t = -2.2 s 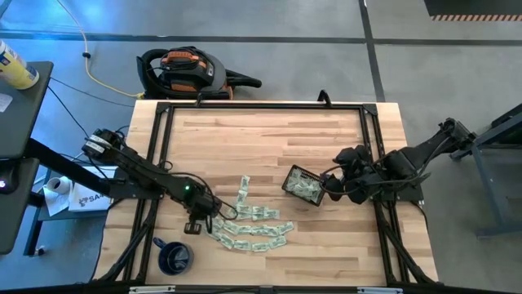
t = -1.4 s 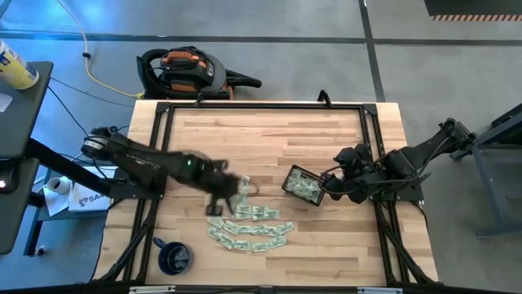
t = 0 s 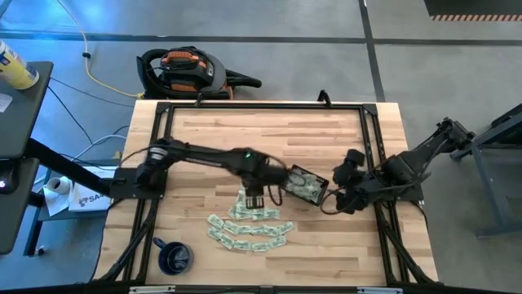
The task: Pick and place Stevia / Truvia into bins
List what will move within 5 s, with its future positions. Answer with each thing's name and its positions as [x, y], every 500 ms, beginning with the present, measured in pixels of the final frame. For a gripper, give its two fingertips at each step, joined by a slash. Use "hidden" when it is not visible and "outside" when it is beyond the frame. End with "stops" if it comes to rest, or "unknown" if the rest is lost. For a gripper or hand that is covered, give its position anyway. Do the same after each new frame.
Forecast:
green sweetener packet 2: [285, 228] [285, 228] [285, 228] hidden hidden hidden hidden [309, 177] stops
green sweetener packet 3: [215, 220] [215, 220] [215, 220] [215, 220] [215, 220] [215, 220] hidden hidden hidden hidden [291, 173]
robot's left gripper: [255, 181]/[256, 189] [222, 203]/[224, 208] [214, 199]/[216, 204] [213, 197]/[214, 202] [214, 195]/[215, 200] [214, 196]/[215, 201] [215, 217]/[215, 222] [217, 213]/[214, 224] [219, 213]/[219, 213] [249, 180]/[249, 180] [305, 173]/[305, 175]
robot's right gripper: [328, 189]/[333, 170] [300, 218]/[297, 200] [289, 237]/[286, 221] [287, 230]/[286, 221] [288, 220]/[288, 219] [309, 180]/[310, 179] [306, 183]/[311, 172] [312, 187]/[321, 172] [318, 182]/[329, 168] [321, 176]/[333, 163] [327, 173]/[339, 159]

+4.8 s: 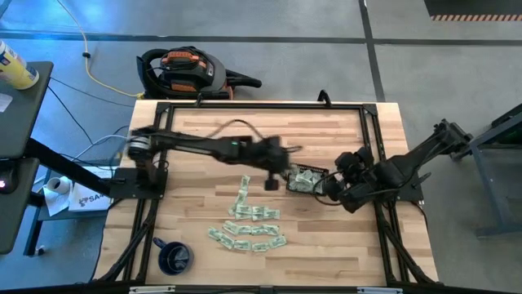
green sweetener packet 3: [287, 171] [297, 176] [304, 179] [304, 179] [304, 179] [304, 179] [304, 179] [304, 179] hidden [304, 179] [304, 179]
green sweetener packet 4: [215, 234] [215, 234] [215, 234] hidden hidden hidden [259, 194] [300, 178] [306, 183] stops
robot's left gripper: [289, 168]/[289, 169] [296, 174]/[296, 180] [245, 201]/[244, 207] [214, 229]/[212, 237] [213, 223]/[211, 237] [216, 220]/[216, 220] [257, 182]/[257, 183] [304, 172]/[304, 173] [286, 178]/[287, 184] [249, 194]/[249, 200] [219, 192]/[222, 196]
robot's right gripper: [326, 172]/[338, 159] [328, 175]/[340, 161] [329, 179]/[339, 164] [317, 192]/[324, 176] [310, 200]/[318, 184] [304, 187]/[316, 174] [312, 170]/[324, 159] [327, 173]/[340, 161] [329, 183]/[339, 169] [312, 219]/[313, 201] [291, 253]/[287, 235]

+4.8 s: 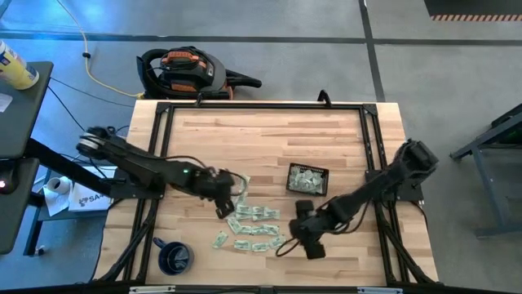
green sweetener packet 5: [277, 242] [277, 242] [277, 244] [277, 244] [283, 213] [303, 175] hidden [306, 177] [306, 177] [306, 177] hidden
robot's left gripper: [229, 193]/[231, 198] [216, 191]/[218, 195] [214, 188]/[216, 193] [212, 187]/[214, 192] [212, 187]/[214, 192] [209, 188]/[212, 193] [208, 209]/[211, 213] [215, 232]/[218, 236] [213, 233]/[222, 241] [215, 234]/[219, 238] [237, 207]/[237, 207]
robot's right gripper: [300, 245]/[296, 227] [284, 250]/[283, 234] [280, 246]/[280, 239] [287, 242]/[287, 240] [291, 200]/[291, 200] [314, 173]/[314, 173] [312, 175]/[321, 165] [319, 191]/[327, 176] [319, 189]/[326, 174] [321, 188]/[327, 173] [332, 184]/[342, 169]

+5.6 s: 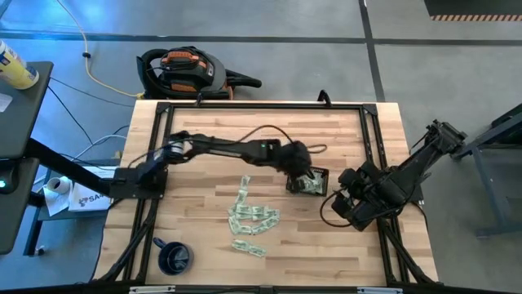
robot's left gripper: [306, 172]/[307, 173] [303, 180]/[303, 184] [293, 171]/[295, 182] [248, 182]/[255, 190] [237, 177]/[247, 183] [244, 177]/[249, 181] [280, 174]/[280, 175] [306, 180]/[306, 181] [302, 173]/[305, 182] [271, 183]/[274, 192] [233, 212]/[236, 220]
robot's right gripper: [335, 189]/[346, 175] [335, 189]/[346, 175] [335, 188]/[346, 174] [335, 188]/[346, 174] [333, 182]/[345, 169] [333, 184]/[345, 171] [324, 196]/[334, 182] [327, 202]/[338, 188] [328, 200]/[338, 186] [317, 212]/[321, 195] [284, 251]/[284, 233]

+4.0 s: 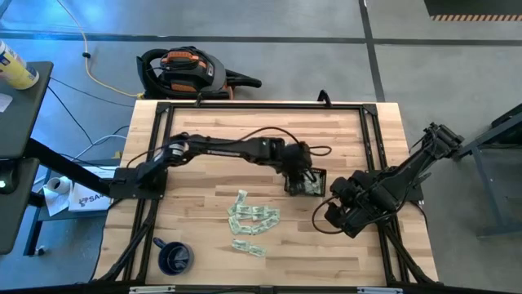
green sweetener packet 8: [257, 251] [257, 251] [257, 251] [257, 251] hidden hidden hidden hidden hidden [316, 183] [316, 183]
green sweetener packet 9: [241, 245] [241, 245] [241, 245] [241, 245] [241, 245] [241, 245] [241, 245] [241, 245] [241, 245] [241, 245] [289, 174]
robot's left gripper: [302, 173]/[305, 182] [271, 183]/[274, 192] [233, 212]/[236, 220] [213, 199]/[216, 205] [212, 197]/[214, 204] [212, 197]/[214, 204] [217, 206]/[219, 213] [232, 225]/[233, 232] [242, 235]/[241, 249] [243, 241]/[243, 241] [265, 205]/[265, 206]
robot's right gripper: [328, 200]/[338, 186] [317, 212]/[321, 195] [284, 251]/[284, 233] [259, 259]/[260, 242] [259, 257]/[261, 247] [273, 223]/[274, 222] [319, 188]/[320, 187] [318, 185]/[322, 179] [317, 193]/[321, 176] [332, 180]/[341, 166] [341, 169]/[351, 158]

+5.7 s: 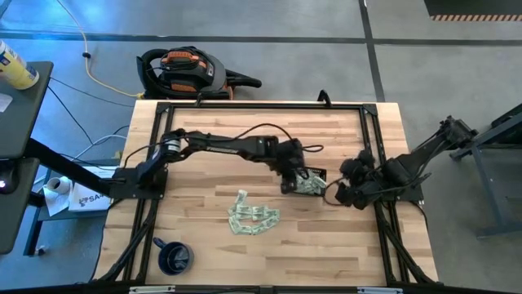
green sweetener packet 10: [272, 214] [272, 214] [272, 214] [269, 213] hidden hidden hidden hidden hidden [322, 185] [325, 187]
green sweetener packet 11: [241, 197] [241, 197] [241, 197] [241, 197] [241, 197] [241, 197] hidden hidden hidden hidden [311, 182]
robot's left gripper: [297, 174]/[298, 181] [253, 192]/[255, 199] [228, 188]/[231, 194] [227, 187]/[229, 194] [230, 187]/[232, 193] [235, 187]/[238, 192] [233, 189]/[239, 198] [238, 190]/[245, 197] [241, 193]/[245, 198] [285, 176]/[285, 177] [311, 174]/[312, 179]
robot's right gripper: [334, 180]/[342, 168] [297, 206]/[299, 193] [272, 217]/[273, 203] [271, 214]/[272, 209] [275, 199]/[275, 198] [327, 186]/[328, 184] [318, 185]/[325, 174] [321, 180]/[329, 169] [324, 177]/[332, 166] [327, 176]/[337, 167] [337, 181]/[346, 172]

